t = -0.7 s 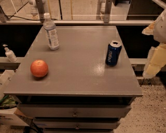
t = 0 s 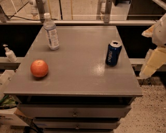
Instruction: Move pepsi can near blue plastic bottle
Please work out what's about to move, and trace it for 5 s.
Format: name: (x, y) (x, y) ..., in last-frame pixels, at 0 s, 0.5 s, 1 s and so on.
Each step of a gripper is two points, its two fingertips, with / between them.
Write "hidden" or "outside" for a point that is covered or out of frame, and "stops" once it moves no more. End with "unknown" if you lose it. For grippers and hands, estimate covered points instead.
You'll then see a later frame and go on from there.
blue Pepsi can: (113, 54) (113, 54) (113, 54) (113, 53) (112, 53) (111, 52) (110, 50) (108, 48) (106, 46) (101, 45) (90, 43)
robot gripper with yellow fingers: (142, 77)/(143, 34) (133, 75)/(138, 38) (124, 73)/(134, 42) (117, 71)/(127, 45) (109, 69)/(119, 47) (103, 66)/(113, 48) (103, 60)/(111, 47) (102, 55)/(108, 46) (100, 53)/(106, 45) (95, 51)/(101, 44) (85, 49)/(91, 41)

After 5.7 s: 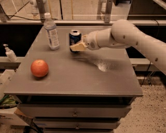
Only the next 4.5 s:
blue Pepsi can: (75, 42) (71, 41) (67, 41) (64, 41) (63, 41) stops
robot gripper with yellow fingers: (71, 48)/(77, 39) (67, 47)/(72, 39) (63, 47)/(68, 39) (60, 47)/(65, 39) (59, 47)/(64, 39) (59, 48)/(64, 39) (58, 51)/(67, 38) (60, 53)/(74, 36) (71, 49)/(86, 32) (79, 46)/(96, 29)

